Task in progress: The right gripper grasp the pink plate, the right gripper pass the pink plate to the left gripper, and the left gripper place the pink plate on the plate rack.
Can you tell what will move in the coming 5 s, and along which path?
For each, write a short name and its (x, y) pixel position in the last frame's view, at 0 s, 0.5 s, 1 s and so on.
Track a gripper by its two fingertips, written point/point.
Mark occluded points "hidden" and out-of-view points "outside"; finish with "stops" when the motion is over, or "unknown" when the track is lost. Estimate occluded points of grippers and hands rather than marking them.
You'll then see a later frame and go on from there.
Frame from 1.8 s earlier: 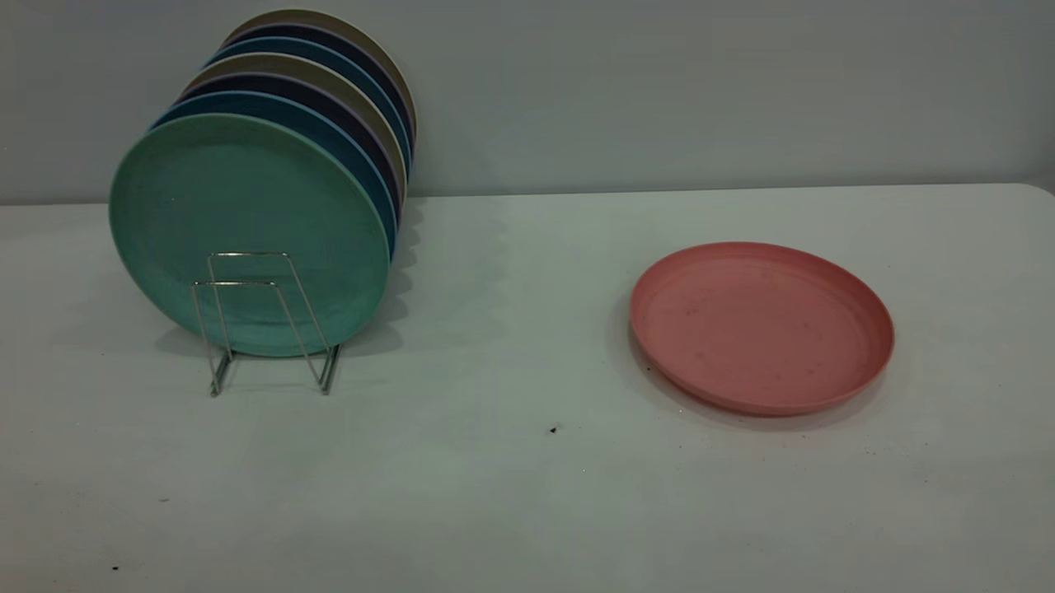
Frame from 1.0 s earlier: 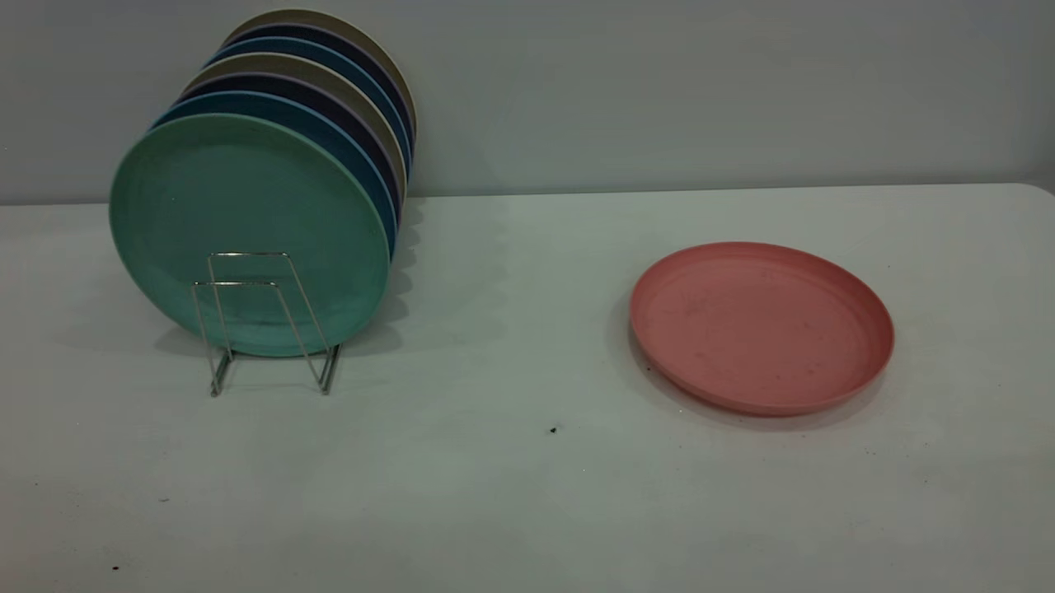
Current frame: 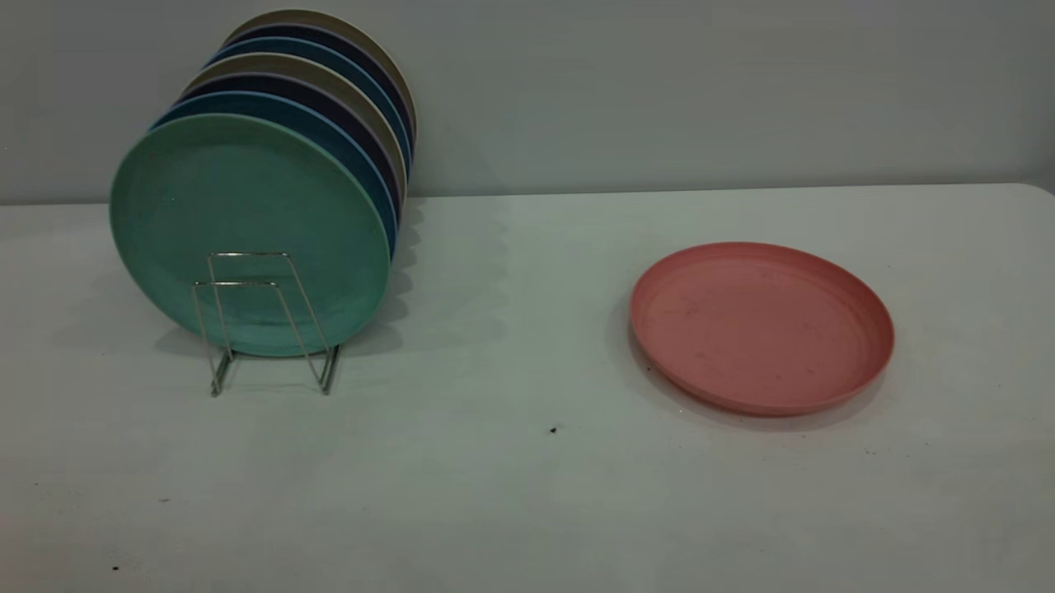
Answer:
pink plate: (762, 328) (762, 328) (762, 328) (762, 328) (762, 328) (762, 328) (762, 328) (760, 300) (757, 253) (755, 207) (668, 223)
robot's right gripper: outside outside outside outside (919, 263)/(961, 294) (890, 296)/(928, 326) (870, 317)/(904, 350) (866, 326)/(887, 349) (877, 343)/(878, 344) (878, 246)/(879, 247) (792, 243)/(792, 245)

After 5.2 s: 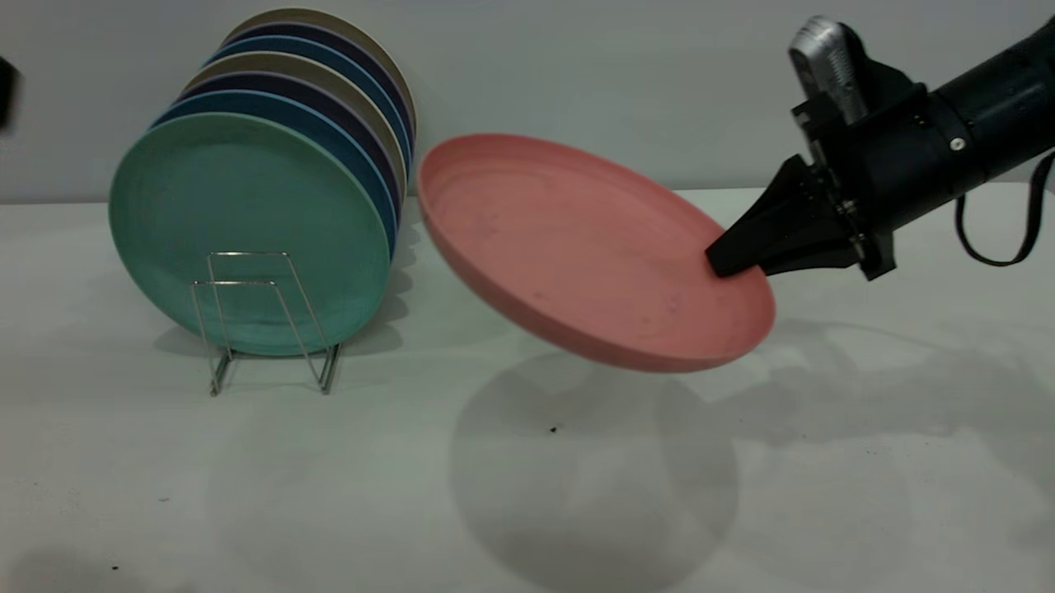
pink plate: (595, 254) (614, 295) (615, 311) (574, 352) (542, 352) (451, 377) (431, 380) (374, 438) (298, 427) (238, 307) (160, 188)
robot's left gripper: outside (167, 232)/(201, 206) (309, 260)/(333, 232) (358, 325)/(378, 297) (359, 334)/(380, 306) (364, 329)/(380, 306) (365, 325)/(372, 314) (336, 391)/(345, 386) (295, 304)/(303, 307) (239, 206)/(243, 213) (192, 81)/(186, 93)
robot's right gripper: (722, 266)/(723, 267) (737, 289)/(738, 289) (739, 297)/(740, 298) (699, 319)/(700, 319) (674, 318)/(675, 318) (573, 342)/(574, 343) (563, 329)/(568, 332) (551, 313)/(593, 337) (679, 293)/(712, 327) (708, 323)/(742, 354) (719, 336)/(755, 366)

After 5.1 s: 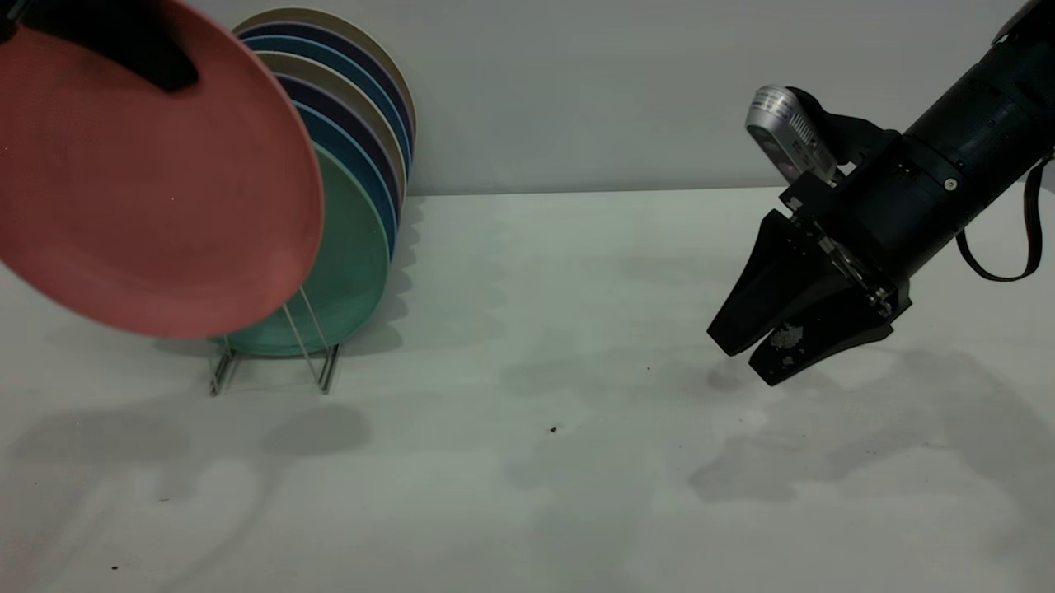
pink plate: (142, 160) (144, 155) (148, 157) (151, 148) (153, 131) (159, 135) (169, 156) (167, 117) (179, 143) (198, 194) (224, 240)
robot's left gripper: (190, 66)/(184, 78) (205, 61)/(199, 74) (199, 66)/(193, 79) (205, 64)/(200, 77) (191, 3)/(186, 18) (212, 47)/(208, 61) (224, 72)/(220, 85) (216, 28)/(212, 42) (232, 57)/(229, 71) (254, 129)/(251, 141) (263, 144)/(260, 158)

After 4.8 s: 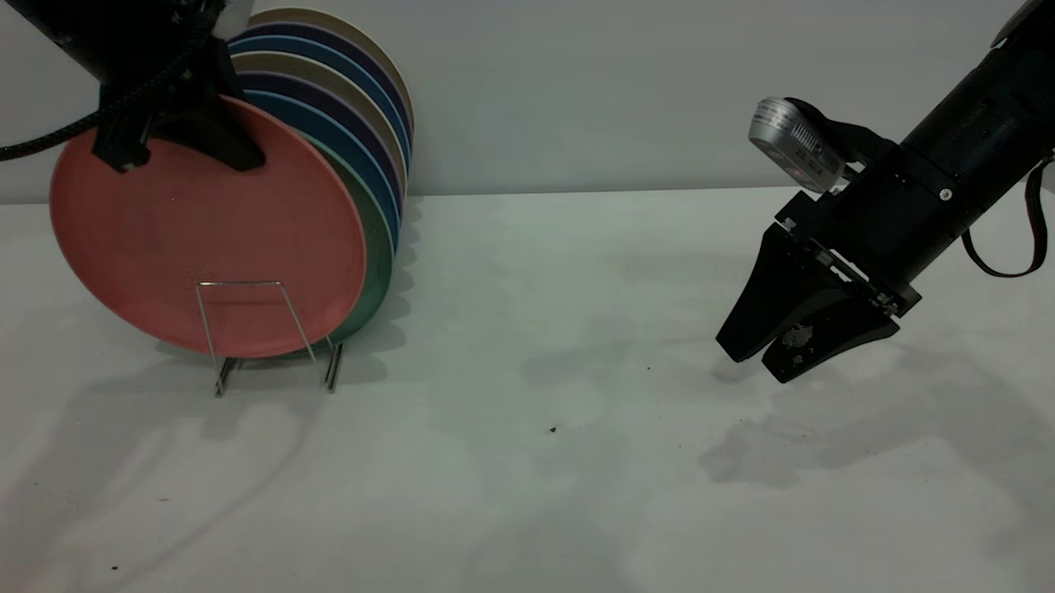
pink plate: (208, 224) (241, 257) (247, 264) stops
robot's left gripper: (259, 148)/(256, 160) (266, 138)/(258, 172) (242, 52)/(239, 99) (96, 44)/(149, 38) outside outside outside outside outside outside outside
robot's right gripper: (732, 348)/(773, 368) (732, 347)/(773, 368) (732, 347)/(773, 368) (808, 372)/(865, 386) (963, 277)/(1038, 271) outside outside outside outside outside outside

